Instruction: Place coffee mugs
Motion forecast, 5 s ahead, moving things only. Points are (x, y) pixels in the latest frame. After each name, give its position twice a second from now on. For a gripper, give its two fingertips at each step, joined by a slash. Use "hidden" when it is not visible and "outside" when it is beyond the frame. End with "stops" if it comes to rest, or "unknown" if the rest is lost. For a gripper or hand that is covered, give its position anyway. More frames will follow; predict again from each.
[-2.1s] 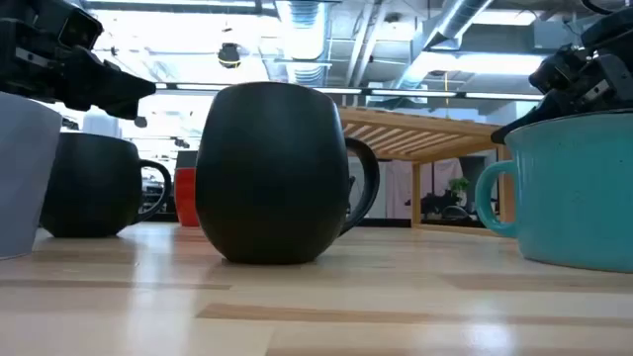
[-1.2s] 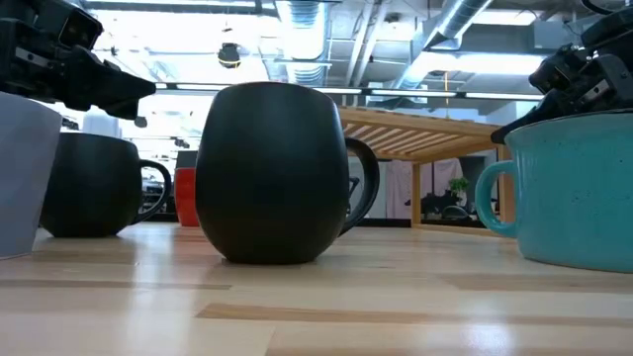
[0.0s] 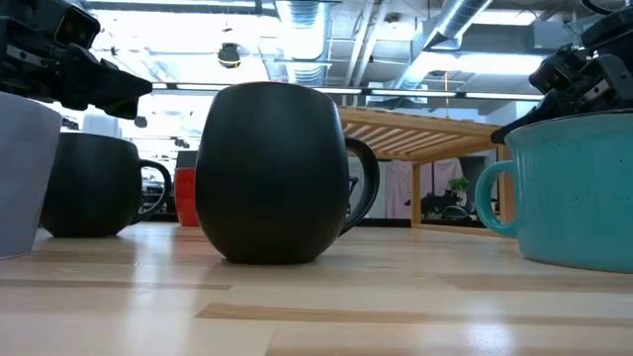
robot's right gripper: (489, 141)/(488, 142) (489, 141)/(488, 142) (489, 141)/(488, 142) (489, 141)/(488, 142) (484, 121)/(483, 123) outside outside (592, 132)/(582, 143) (593, 154)/(584, 161) (572, 109)/(565, 124) (593, 181)/(583, 183)

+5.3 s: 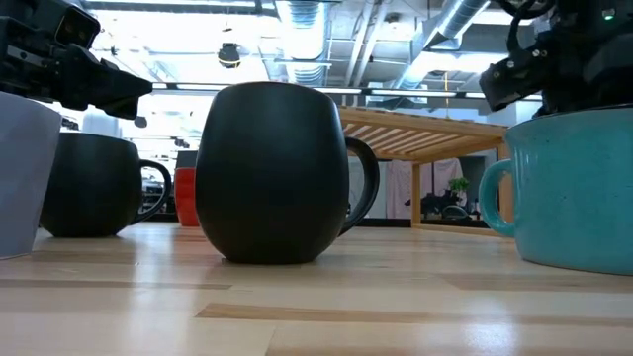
teal speckled mug: (589, 191) (516, 130) (444, 69) (412, 67) (414, 106) (410, 104) stops
robot's right gripper: (599, 197)/(588, 197) (611, 55)/(603, 61) outside (427, 71)/(429, 71) (425, 112)/(427, 113) (422, 114)/(428, 116) (421, 114)/(429, 116) (420, 114)/(432, 116) (417, 92)/(428, 96) (414, 23)/(419, 38) outside/(440, 6)

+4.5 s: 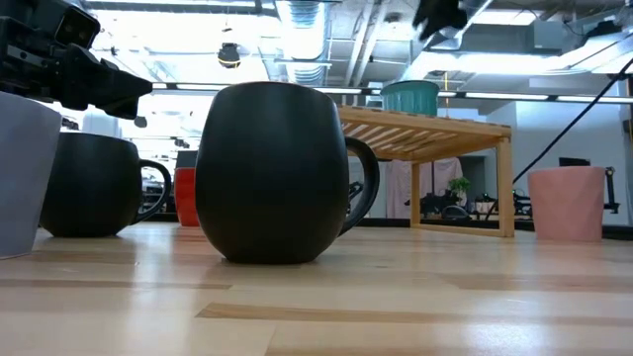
black rounded mug: (97, 185) (97, 185) (97, 185) (97, 185) (97, 185) (97, 185) (97, 185) (97, 185) (95, 185) (87, 183) (151, 148)
robot's left gripper: (146, 89)/(146, 89) (146, 89)/(146, 89) (146, 89)/(146, 89) (147, 81)/(147, 81) (153, 25)/(151, 23) (176, 25)/outside (143, 114)/(137, 107) (123, 134)/(127, 132) (104, 142)/(113, 141) (70, 177)/(72, 183) (95, 151)/(95, 151)
robot's right gripper: (414, 23)/(419, 38) outside/(440, 6) outside/(466, 18) outside/(454, 11) outside/(443, 23) (457, 3)/(445, 27) (457, 4)/(445, 29) (454, 11)/(443, 35) (446, 18)/(435, 41) stops

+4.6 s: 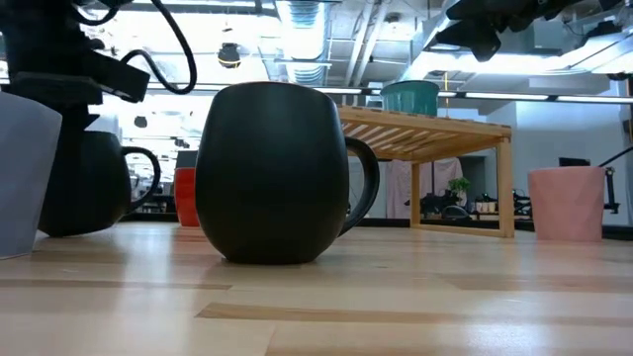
black rounded mug: (85, 183) (168, 140) (250, 97) (320, 65) (335, 80) (351, 95) (354, 97) (357, 99) stops
robot's left gripper: (65, 179)/(66, 185) (115, 123)/(115, 123) (250, 13)/(251, 13) (337, 68)/(337, 68) (349, 92)/(350, 91) (360, 97)/(360, 97) (361, 97)/(363, 95) (363, 96)/(366, 92) (368, 92)/(372, 88) (369, 78)/(373, 74) (359, 40)/(363, 35)

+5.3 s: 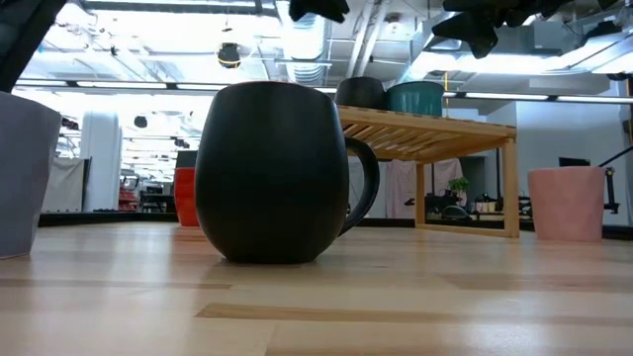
pink faceted mug: (567, 204) (567, 204) (567, 204) (567, 204) (567, 204) (567, 204) (567, 204) (567, 204) (567, 204) (533, 126) (499, 49)
robot's left gripper: (346, 20)/(350, 13) (333, 19)/(333, 12) (245, 18)/(241, 8) (225, 12)/(220, 3) (226, 18)/(221, 9) (226, 19)/(221, 9) stops
robot's right gripper: (442, 8)/(432, 32) (443, 11)/(433, 35) (441, 10)/(431, 34) (432, 31)/(423, 53) (468, 46)/(457, 70) (545, 130)/(549, 140) (552, 156)/(564, 156) (552, 175)/(562, 169) (563, 193)/(568, 182) (603, 183)/(603, 182) (590, 26)/(585, 31)

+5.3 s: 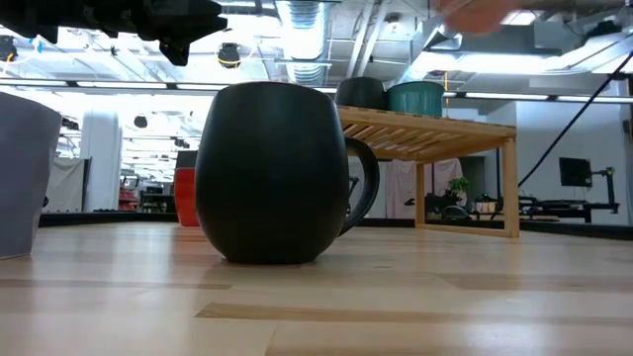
pink faceted mug: (479, 3) (455, 61) (447, 89) stops
robot's right gripper: outside (448, 52)/(449, 52) (441, 80)/(442, 80) (442, 81)/(444, 82) (436, 81)/(438, 81) (435, 81)/(438, 82) (434, 80)/(439, 81) (428, 68)/(436, 71) (437, 6)/(442, 15) outside/(470, 11) outside/(476, 16)

